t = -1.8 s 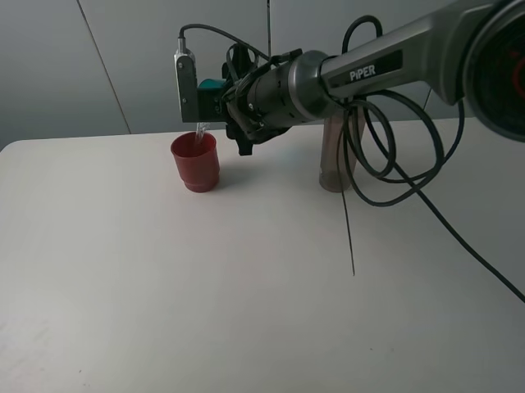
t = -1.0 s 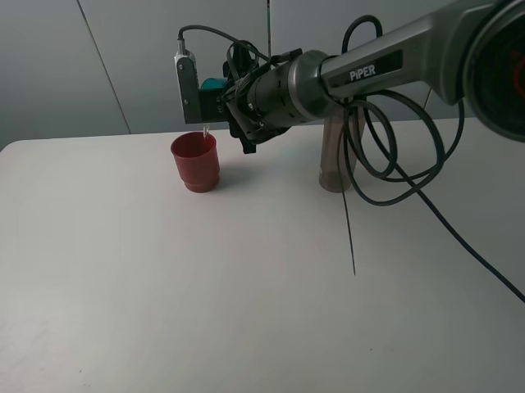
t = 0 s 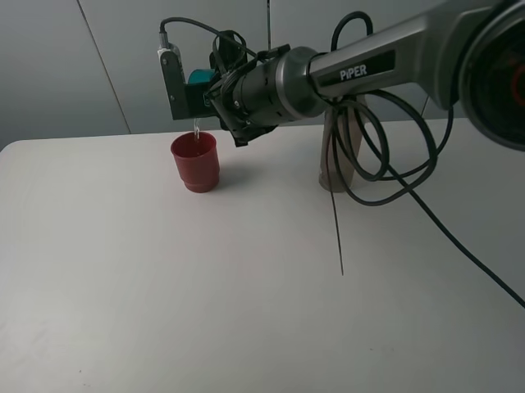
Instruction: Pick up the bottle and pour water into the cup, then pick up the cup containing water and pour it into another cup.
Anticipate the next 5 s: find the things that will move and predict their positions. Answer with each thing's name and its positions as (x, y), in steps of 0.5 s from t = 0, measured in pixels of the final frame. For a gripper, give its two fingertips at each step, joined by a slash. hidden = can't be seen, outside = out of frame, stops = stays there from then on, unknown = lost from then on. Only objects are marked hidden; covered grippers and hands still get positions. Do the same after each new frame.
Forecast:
teal translucent cup: (210, 90) (213, 89) (216, 88) (209, 80) (210, 83) (213, 89) (213, 91) (213, 90) (197, 84) (181, 77) (172, 79)
black robot gripper: (219, 108)/(211, 70) (223, 107)/(213, 70) (227, 105)/(214, 69) (220, 97)/(207, 61) (223, 99)/(207, 64) (226, 103)/(207, 70) (227, 105)/(205, 73) (228, 102)/(204, 73) (209, 100)/(193, 65) (191, 98)/(184, 60) (178, 108)/(187, 73)

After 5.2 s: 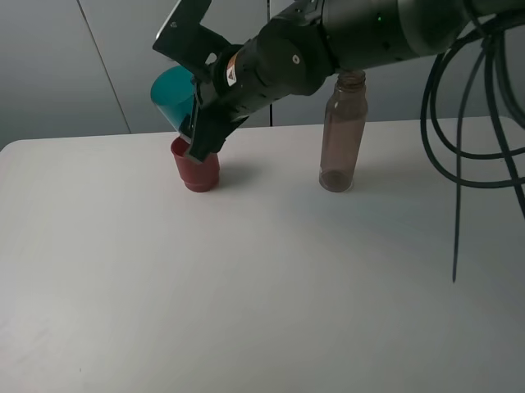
teal translucent cup: (179, 100) (222, 150) (248, 179) (251, 184) (254, 189) (257, 195) stops
black robot gripper: (182, 133)/(198, 100) (225, 181)/(243, 151) (240, 204)/(267, 179) (243, 194)/(271, 172) (247, 184)/(275, 164) (251, 175)/(279, 157) outside outside outside outside outside

